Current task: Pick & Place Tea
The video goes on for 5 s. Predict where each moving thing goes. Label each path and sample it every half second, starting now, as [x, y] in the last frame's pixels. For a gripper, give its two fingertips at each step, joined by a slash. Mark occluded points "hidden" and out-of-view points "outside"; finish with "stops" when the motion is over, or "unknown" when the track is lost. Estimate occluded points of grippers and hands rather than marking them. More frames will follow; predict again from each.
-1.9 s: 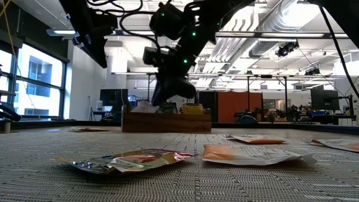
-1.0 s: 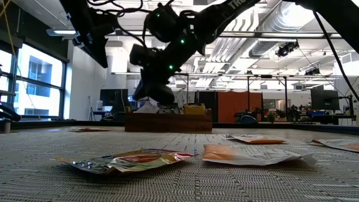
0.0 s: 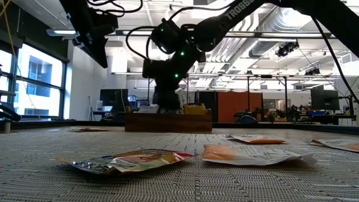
white and orange tea packet: [89, 130] [89, 130] [89, 130] [89, 130] [89, 130] [90, 128] [101, 118] [122, 102] [127, 102] [132, 102] [137, 103]
white and orange tea packet: [255, 155] [255, 155] [255, 155] [255, 155] [255, 155] [256, 155] [260, 155] [266, 157] stops
robot's left gripper: [106, 67]/[106, 67] [98, 67]/[98, 67] [87, 78]/[87, 77] [79, 98]/[85, 94] [68, 122]/[79, 120] [68, 133]/[79, 132] [75, 131]/[76, 131] [116, 90]/[116, 90] [130, 62]/[130, 62] [132, 74]/[132, 74] [135, 94]/[135, 94]
robot's right gripper: [153, 102]/[153, 100] [166, 83]/[166, 82] [168, 81]/[168, 81] [167, 81]/[167, 81] [168, 82]/[168, 82] [168, 83]/[168, 83] [168, 83]/[168, 83] [167, 82]/[167, 82] [177, 94]/[177, 94] [191, 84]/[191, 84] [194, 84]/[194, 84]

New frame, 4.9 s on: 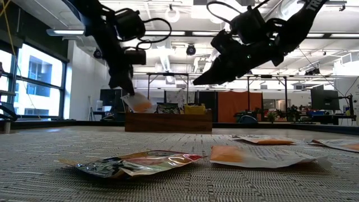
white and orange tea packet: [136, 103] [139, 104] [142, 108] [144, 112] [144, 112] [145, 112] [145, 112] [145, 112] [145, 112] [145, 112] hidden
white and orange tea packet: [263, 140] [263, 140] [263, 140] [263, 140] [263, 140] [263, 140] [263, 140] [256, 136] [238, 127] [221, 117] [192, 111]
robot's left gripper: [133, 93]/[133, 93] [140, 90]/[140, 90] [142, 95]/[142, 95] [146, 94]/[144, 99] [143, 90]/[143, 95] [136, 76]/[137, 80] [133, 76]/[135, 79] [134, 77]/[136, 80] [133, 78]/[135, 80] [131, 79]/[133, 82] [130, 78]/[132, 81]
robot's right gripper: [193, 83]/[193, 83] [194, 85]/[194, 85] [194, 85]/[194, 85] [194, 85]/[194, 85] [193, 82]/[193, 82] [190, 75]/[189, 77] [243, 102]/[235, 105] [256, 132]/[249, 132] [260, 147]/[253, 145] [252, 138]/[251, 138] [173, 58]/[173, 57]

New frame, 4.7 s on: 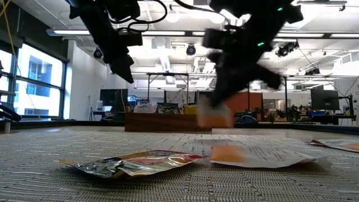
white and orange tea packet: [214, 113] [178, 109] [142, 104] [144, 109] [146, 112] [148, 113] stops
white and orange tea packet: [340, 145] [340, 145] [340, 145] [340, 145] [340, 145] [340, 145] [340, 145] [340, 145] [340, 145] [340, 145] [326, 135]
white and orange tea packet: [266, 157] [266, 157] [266, 157] [266, 157] [266, 157] [266, 157] [266, 157] [266, 157] [266, 157] [262, 157] [231, 157]
shiny foil packet: [135, 164] [135, 164] [135, 164] [135, 164] [135, 164] [135, 164] [135, 164] [135, 164] [135, 164] [130, 164] [95, 163]
robot's left gripper: [131, 79]/[133, 82] [121, 71]/[123, 75] [113, 58]/[117, 60] [110, 61]/[114, 62] [111, 62]/[115, 63] [111, 62]/[115, 63] [111, 63]/[115, 64] [113, 65]/[117, 65] stops
robot's right gripper: [214, 108]/[213, 108] [164, 61]/[164, 61] [145, 97]/[145, 96] [144, 109]/[144, 106] [147, 100]/[148, 94] [153, 98]/[154, 93] [186, 60]/[185, 56] [242, 39]/[239, 42] [295, 101]/[279, 106] [335, 163]/[309, 155] [304, 131]/[300, 131]

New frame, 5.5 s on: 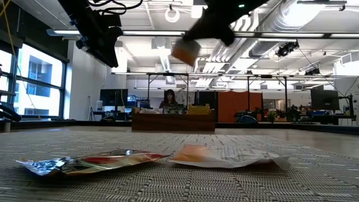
white and orange tea packet: [186, 52] [169, 79] [152, 107] [148, 113] stops
white and orange tea packet: [228, 157] [228, 157] [228, 157] [228, 157] [228, 157] [228, 157] [228, 157] [228, 157] [231, 157] [231, 153] [207, 124]
robot's right gripper: [185, 42]/[185, 41] [155, 75]/[155, 75] [147, 105]/[147, 105] [147, 106]/[147, 101] [158, 87]/[157, 80] [199, 35]/[194, 41] [239, 76]/[229, 92] [267, 134]/[247, 138] [266, 162]/[239, 162] [262, 173]/[237, 165] [239, 132]/[237, 132]

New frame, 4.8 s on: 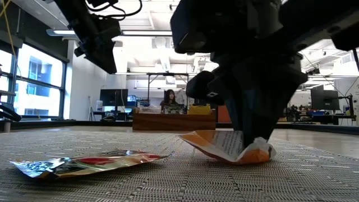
white and orange tea packet: [229, 147] [175, 90] [169, 93] [163, 98] [161, 103] [156, 113] [152, 125] [152, 129] stops
shiny foil packet: [89, 164] [100, 162] stops
robot's left gripper: [112, 73]/[116, 72] [112, 73]/[116, 72] [113, 73]/[116, 71] [112, 73]/[116, 71] [120, 68]/[124, 66] [122, 67]/[125, 65] [123, 72]/[126, 69] [117, 73]/[120, 69] [119, 107]/[123, 104] [130, 124]/[135, 121] [136, 131]/[141, 129]
robot's right gripper: [258, 165]/[255, 165] [189, 92]/[189, 91] [174, 85]/[174, 85] [161, 92]/[161, 91] [166, 101]/[163, 99] [162, 98]/[157, 94] [163, 85]/[162, 82] [182, 85]/[182, 85] [167, 98]/[170, 99] [168, 115]/[173, 117] [167, 122]/[173, 125]

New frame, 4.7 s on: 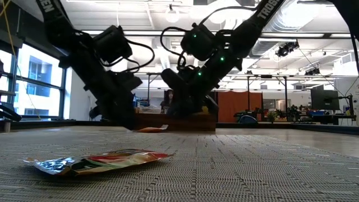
white and orange tea packet: [152, 129] [153, 129] [154, 129] [155, 128] [162, 130] [162, 130] [165, 126] [152, 95] [143, 101] [145, 106] [147, 106]
shiny foil packet: [100, 162] [99, 162] [99, 162] [99, 162] [79, 172] stops
robot's left gripper: [133, 129]/[138, 126] [139, 129]/[144, 127] [143, 127]/[147, 125] [142, 132]/[146, 130] [148, 135]/[150, 132] [147, 135]/[150, 133] [150, 126]/[152, 122] [137, 83]/[139, 79] [126, 74]/[129, 71] [123, 76]/[126, 74] [123, 77]/[126, 74]
robot's right gripper: [167, 115]/[173, 118] [164, 128]/[170, 131] [159, 121]/[164, 123] [162, 124]/[167, 126] [161, 126]/[166, 128] [166, 131]/[170, 132] [168, 130]/[168, 130] [152, 75]/[152, 75] [144, 85]/[144, 85] [145, 91]/[145, 91] [147, 88]/[147, 88]

